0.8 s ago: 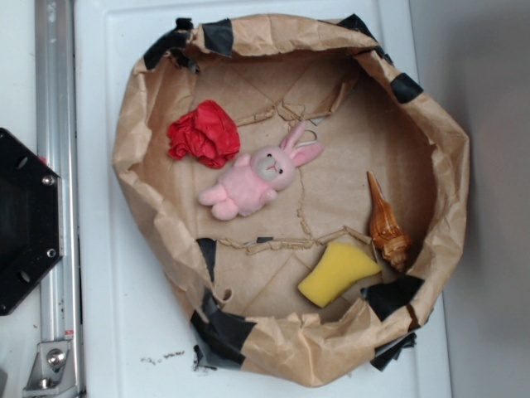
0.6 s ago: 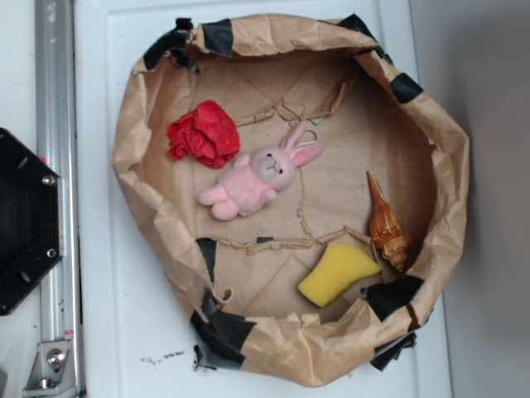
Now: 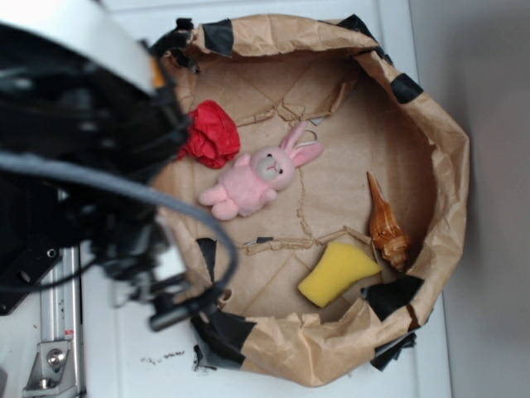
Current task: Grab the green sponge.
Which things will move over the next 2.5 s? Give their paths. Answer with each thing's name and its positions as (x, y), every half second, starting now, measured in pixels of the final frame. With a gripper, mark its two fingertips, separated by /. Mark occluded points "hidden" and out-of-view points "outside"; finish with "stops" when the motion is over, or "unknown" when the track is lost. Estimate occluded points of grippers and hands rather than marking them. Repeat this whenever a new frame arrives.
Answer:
yellow sponge: (337, 273) (337, 273) (337, 273) (336, 273) (316, 236) (316, 154)
black robot gripper: (79, 170)/(116, 220) (251, 156)/(292, 206) (305, 211)/(355, 267) (323, 254)/(355, 289) (304, 221)/(331, 250) (303, 136)/(332, 170)

